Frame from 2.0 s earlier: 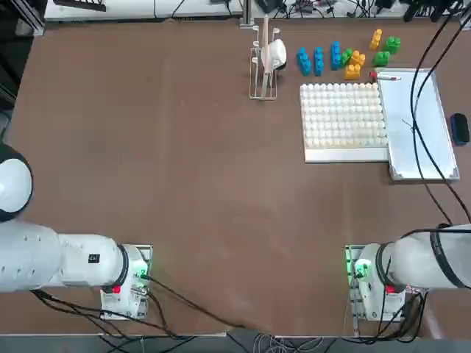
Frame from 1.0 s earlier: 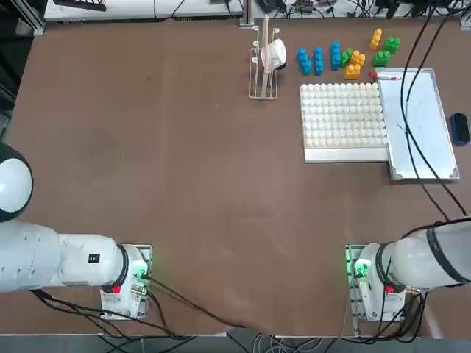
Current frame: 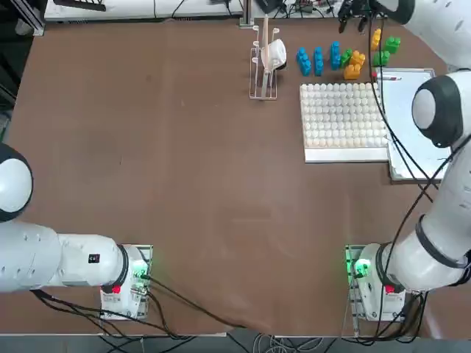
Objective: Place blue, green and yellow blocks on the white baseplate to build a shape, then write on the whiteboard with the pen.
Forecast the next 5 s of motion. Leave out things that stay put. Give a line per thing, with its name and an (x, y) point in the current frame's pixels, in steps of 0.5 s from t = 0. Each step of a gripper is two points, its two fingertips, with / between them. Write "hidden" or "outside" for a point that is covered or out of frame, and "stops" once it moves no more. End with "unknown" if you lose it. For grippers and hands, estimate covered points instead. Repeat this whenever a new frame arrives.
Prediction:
right gripper: (341, 32)/(361, 32) (324, 40)/(341, 39) (319, 45)/(336, 44) (315, 50)/(330, 50) (311, 55)/(326, 55) (310, 58)/(325, 59) (310, 59)/(324, 60) (312, 60)/(324, 60) (313, 59)/(324, 60) (314, 57)/(325, 58) (315, 56)/(325, 56)

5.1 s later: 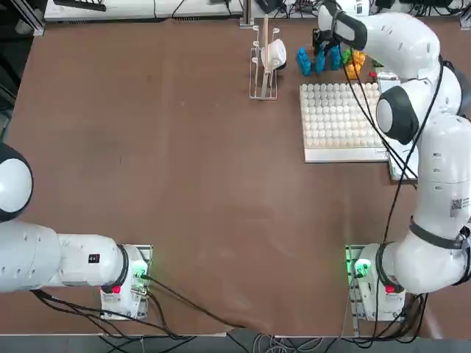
blue three-stud block: (320, 59) (330, 47) (344, 51) (349, 71) (349, 88) (348, 101) (347, 112) (344, 123) (343, 132) (345, 134) (346, 135)
right gripper: (315, 55)/(325, 56) (325, 44)/(335, 46) (341, 48)/(350, 54) (347, 64)/(355, 74) (351, 81)/(355, 93) (351, 94)/(355, 106) (350, 106)/(354, 118) (348, 118)/(351, 129) (347, 125)/(349, 138) (348, 127)/(351, 140) (349, 128)/(351, 141)

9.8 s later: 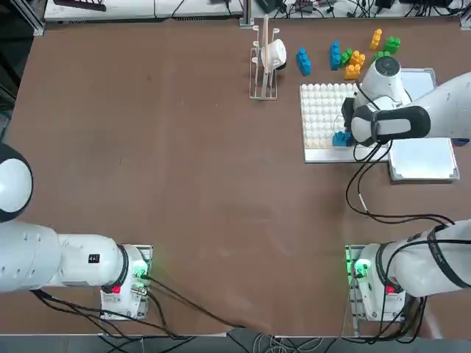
right gripper: (347, 133)/(349, 146) (347, 134)/(348, 146) (347, 134)/(348, 147) (346, 133)/(348, 149) (344, 131)/(347, 152) (349, 112)/(357, 133) (355, 83)/(369, 102) (352, 56)/(369, 71) (351, 39)/(366, 54) (349, 32)/(361, 49) (346, 34)/(357, 51)

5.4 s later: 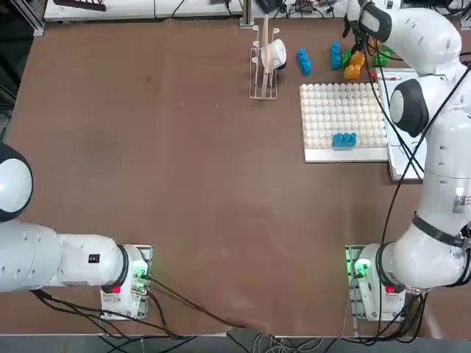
small green block: (346, 57) (346, 57) (346, 57) (346, 57) (346, 58) (346, 57) (345, 48) (344, 40) (342, 52) (340, 84) (341, 106)
right gripper: (344, 37)/(353, 54) (342, 43)/(352, 59) (342, 47)/(352, 61) (341, 51)/(352, 64) (342, 53)/(351, 64) (343, 52)/(349, 61) (341, 45)/(349, 53) (340, 37)/(348, 46) (338, 50)/(347, 57) (335, 83)/(346, 87) (335, 105)/(347, 107)

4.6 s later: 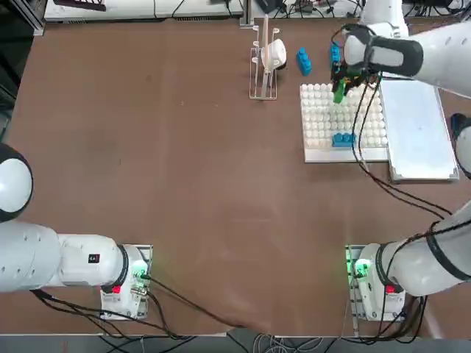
small green block: (339, 92) (341, 111) (342, 117) (341, 122) (340, 125) (339, 126) (338, 127) stops
right gripper: (334, 91)/(345, 94) (336, 110)/(347, 112) (336, 115)/(347, 117) (335, 120)/(346, 121) (334, 123)/(346, 124) (333, 125)/(345, 125) (333, 126)/(344, 126) stops

